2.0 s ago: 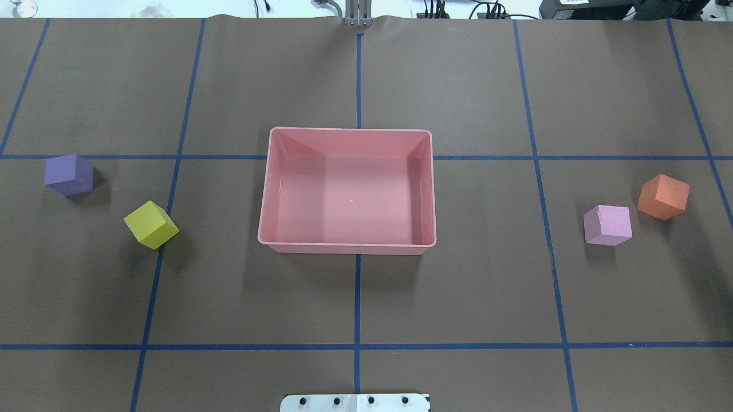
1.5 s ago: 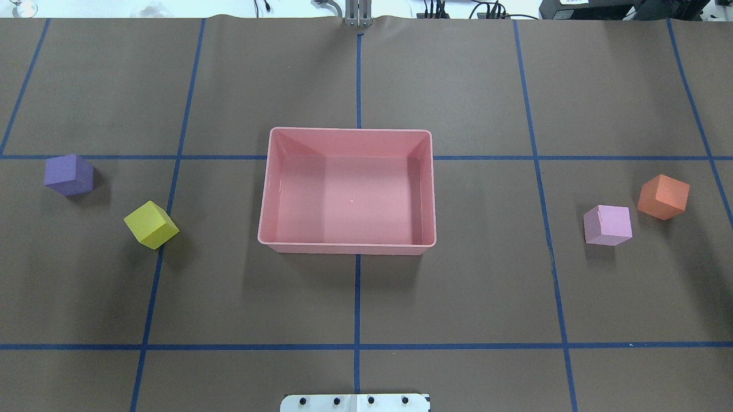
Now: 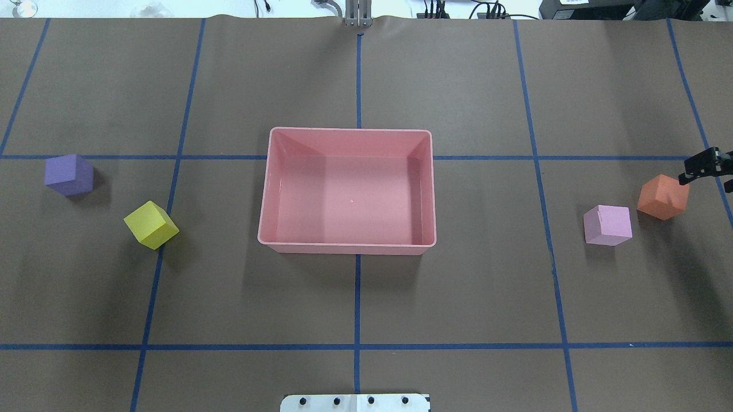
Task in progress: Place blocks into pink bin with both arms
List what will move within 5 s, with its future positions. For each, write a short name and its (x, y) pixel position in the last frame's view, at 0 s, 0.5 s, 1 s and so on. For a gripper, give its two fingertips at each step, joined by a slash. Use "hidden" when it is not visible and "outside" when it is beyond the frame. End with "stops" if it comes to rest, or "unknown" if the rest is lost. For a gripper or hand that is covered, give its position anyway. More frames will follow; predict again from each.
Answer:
orange block: (663, 197) (663, 197) (663, 197) (663, 197) (664, 198) (666, 199) (659, 189) (628, 149) (524, 134) (427, 164) (393, 190)
robot's left gripper: outside outside outside outside outside outside outside outside outside/(20, 158) (47, 201)/(91, 181) (80, 224)/(123, 203)
robot's right gripper: (682, 182)/(724, 188) (667, 186)/(708, 195) (661, 180)/(702, 190) (656, 185)/(697, 195) (654, 190)/(695, 201) (652, 193)/(691, 203) (652, 193)/(677, 199) (621, 146)/(646, 154) (523, 120)/(547, 132) (410, 151)/(436, 165) (373, 189)/(398, 201)

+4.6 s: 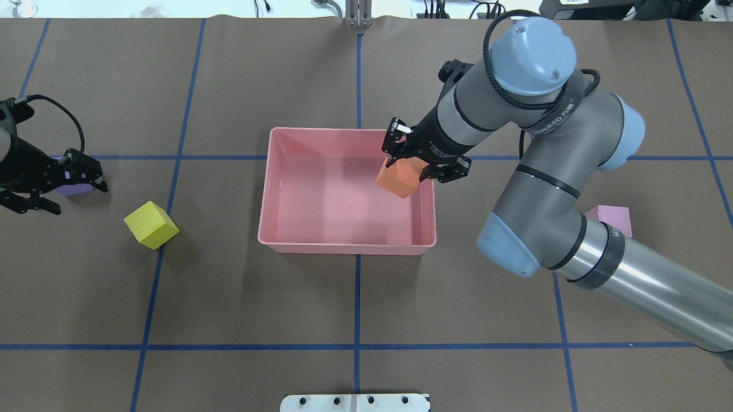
orange block: (401, 175) (390, 196) (376, 213) (369, 219) stops
yellow block: (151, 224) (151, 224) (151, 224) (151, 224) (152, 225) (161, 222) (202, 201) (257, 181) (297, 184) (310, 201) (315, 210)
robot's left gripper: (60, 208)/(103, 188) (88, 229)/(131, 206) (115, 229)/(155, 205) (124, 225)/(164, 201) (131, 232)/(169, 209) (144, 229)/(169, 214) (190, 205)/(216, 188) (257, 178)/(282, 162) (290, 189)/(315, 175) (299, 204)/(323, 192) (300, 211)/(324, 199)
robot's right gripper: (392, 164)/(418, 177) (371, 196)/(397, 208) (367, 198)/(404, 214) (368, 191)/(410, 211) (388, 164)/(430, 186) (477, 144)/(518, 166) (557, 162)/(601, 176) (592, 179)/(637, 187) (599, 187)/(644, 195) (592, 201)/(636, 209) (584, 216)/(628, 222)

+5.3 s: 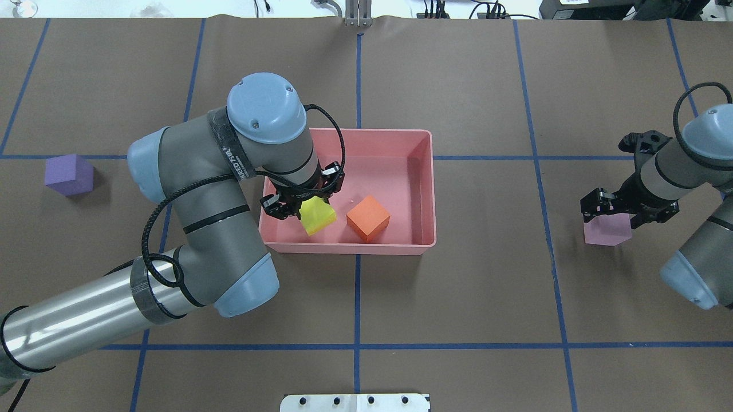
light pink block: (607, 225) (607, 224) (593, 216) (513, 191) (434, 166) (392, 176) (388, 184) stops
robot's left gripper: (302, 215)/(325, 203) (300, 219)/(328, 206) (283, 202)/(328, 181) (174, 180)/(224, 169) (72, 146)/(121, 145) (29, 131)/(78, 134) (23, 134)/(69, 134) (54, 154)/(96, 147) (60, 170)/(102, 162) (61, 170)/(102, 163) (49, 175)/(91, 169)
robot's right gripper: (586, 221)/(630, 226) (592, 225)/(625, 228) (581, 213)/(609, 217) (507, 154)/(536, 162) (422, 153)/(451, 164) (376, 170)/(402, 181) (373, 171)/(403, 183) (370, 165)/(412, 180) stops

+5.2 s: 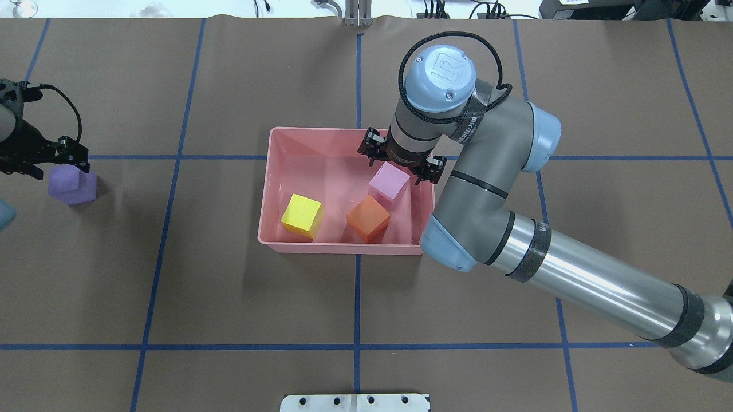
purple block: (72, 183) (73, 183) (76, 182) (127, 164) (212, 136) (277, 150) (333, 174) (335, 177) stops
robot's left gripper: (46, 176)/(89, 170) (48, 180)/(91, 175) (62, 184)/(96, 179) (116, 163)/(141, 154) (225, 144)/(252, 128) (299, 172)/(325, 159) (322, 175)/(347, 163) (288, 162)/(330, 143) (119, 163)/(166, 155) outside outside
robot's right gripper: (373, 165)/(414, 181) (375, 165)/(416, 182) (408, 132)/(452, 153) (511, 125)/(558, 143) (577, 145)/(624, 153) (582, 148)/(629, 155) (582, 148)/(630, 155) (594, 145)/(642, 150) (660, 129)/(707, 133) outside outside

